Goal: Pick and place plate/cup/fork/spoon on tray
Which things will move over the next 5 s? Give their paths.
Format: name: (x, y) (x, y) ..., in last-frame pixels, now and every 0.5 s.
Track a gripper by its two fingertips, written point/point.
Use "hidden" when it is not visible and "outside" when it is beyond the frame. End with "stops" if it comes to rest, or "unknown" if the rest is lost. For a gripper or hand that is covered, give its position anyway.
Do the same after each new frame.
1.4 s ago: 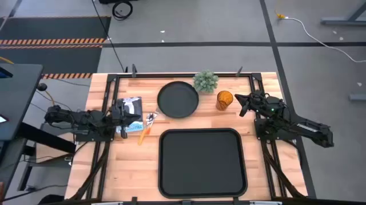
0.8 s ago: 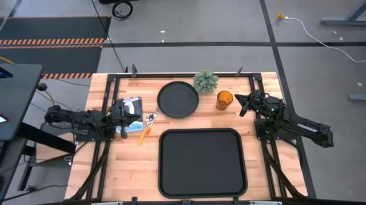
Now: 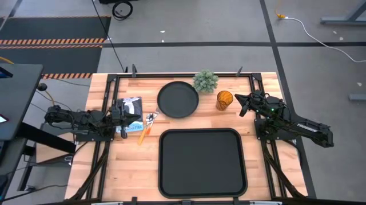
amber plastic cup: (224, 100) (224, 100) (224, 100) (224, 100) (224, 100) (224, 100) (224, 100) (224, 100) (224, 100) (224, 100) (217, 104)
robot's left gripper: (141, 116)/(141, 117) (138, 111)/(138, 112) (134, 115)/(133, 116) (141, 110)/(141, 112) (149, 104)/(150, 107) (163, 99)/(164, 101) (183, 103)/(183, 105) (198, 106)/(198, 108) (201, 103)/(202, 108) (201, 107)/(201, 112) (200, 111)/(200, 116)
robot's right gripper: (235, 95)/(235, 95) (235, 95)/(235, 95) (235, 95)/(235, 95) (236, 91)/(237, 91) (239, 88)/(239, 88) (229, 94)/(229, 94) (228, 86)/(228, 85) (230, 82)/(230, 82) (230, 90)/(230, 90) (228, 98)/(228, 98) (222, 103)/(222, 103)

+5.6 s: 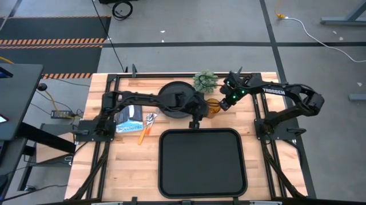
amber plastic cup: (212, 108) (213, 108) (212, 108) (211, 108) (208, 106) (217, 110) (223, 128) (224, 135) (223, 143) (224, 140) (229, 139)
robot's left gripper: (208, 111)/(207, 116) (209, 107)/(208, 114) (209, 109)/(207, 115) (208, 109)/(206, 112) (205, 110)/(204, 112) (213, 120)/(213, 120) (220, 134)/(219, 134) (217, 144)/(217, 145) (216, 146)/(215, 147) (218, 143)/(216, 145) (225, 141)/(222, 144)
robot's right gripper: (221, 107)/(221, 107) (225, 100)/(225, 100) (226, 101)/(226, 101) (224, 105)/(224, 105) (223, 105)/(224, 105) (231, 101)/(231, 100) stops

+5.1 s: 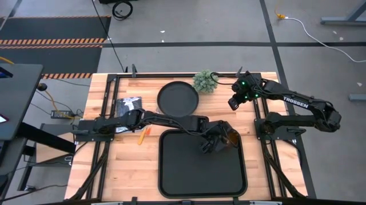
robot's left gripper: (227, 141)/(223, 144) (228, 141)/(225, 144) (232, 140)/(228, 144) (229, 133)/(224, 139) (219, 125)/(216, 132) (216, 129)/(214, 136) (222, 133)/(221, 141) (211, 130)/(210, 135) (188, 128)/(188, 130) (181, 124)/(182, 126) (178, 120)/(178, 122)
robot's right gripper: (229, 101)/(229, 101) (229, 101)/(229, 101) (229, 101)/(229, 101) (229, 101)/(229, 101) (229, 101)/(229, 101) (228, 100)/(228, 100) (228, 100)/(228, 100) (227, 99)/(227, 99) (225, 97)/(225, 97) (217, 97)/(217, 97) (207, 101)/(207, 101)

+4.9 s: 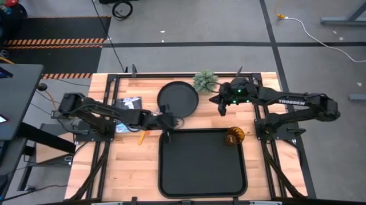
round black plate: (178, 100) (178, 100) (178, 100) (178, 100) (178, 100) (178, 100) (177, 100) (176, 100) (176, 105) (178, 106) (180, 114)
robot's left gripper: (179, 122)/(179, 123) (174, 113)/(174, 115) (168, 105)/(169, 106) (162, 93)/(166, 96) (157, 92)/(162, 95) (156, 92)/(160, 94) (157, 94)/(161, 96) (158, 94)/(160, 96) (161, 94)/(162, 94) (165, 92)/(165, 92) (166, 97)/(167, 97)
robot's right gripper: (209, 100)/(209, 100) (202, 100)/(202, 100) (199, 103)/(200, 102) (199, 107)/(200, 105) (198, 108)/(199, 106) (197, 110)/(197, 107) (197, 111)/(197, 109) (197, 111)/(197, 109) (197, 111)/(197, 109) (202, 110)/(202, 108) (209, 105)/(209, 103)

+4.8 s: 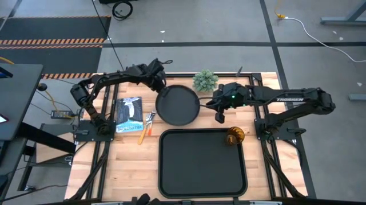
round black plate: (178, 105) (184, 128) (192, 145) (196, 159) (201, 163) (202, 162) (203, 160) stops
robot's left gripper: (165, 91)/(166, 92) (175, 107)/(175, 108) (183, 123)/(184, 124) (189, 137)/(189, 138) (195, 140)/(195, 141) (196, 139)/(197, 140) (196, 137)/(197, 138) (195, 137)/(195, 138) (194, 133)/(196, 137) (189, 129)/(190, 134) (177, 149)/(176, 155)
robot's right gripper: (206, 107)/(206, 105) (212, 104)/(212, 101) (216, 97)/(216, 95) (217, 97)/(218, 95) (216, 99)/(217, 97) (216, 99)/(217, 97) (216, 100)/(216, 98) stops

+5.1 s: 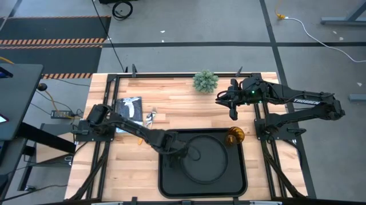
robot's left gripper: (176, 152)/(176, 157) (179, 162)/(178, 167) (183, 162)/(181, 167) (182, 161)/(181, 166) (182, 160)/(180, 165) (176, 151)/(175, 156) (163, 135)/(163, 138) (149, 126)/(150, 127) (156, 109)/(158, 112) (153, 104)/(155, 106) (154, 104)/(155, 107)
robot's right gripper: (216, 103)/(216, 100) (215, 102)/(215, 100) (214, 103)/(215, 101) (214, 103)/(215, 101) (214, 103)/(215, 101) (214, 103)/(215, 101) (214, 103)/(214, 100) (213, 102)/(213, 99) (212, 101)/(212, 98) (206, 104)/(206, 102) (206, 104)/(205, 101)

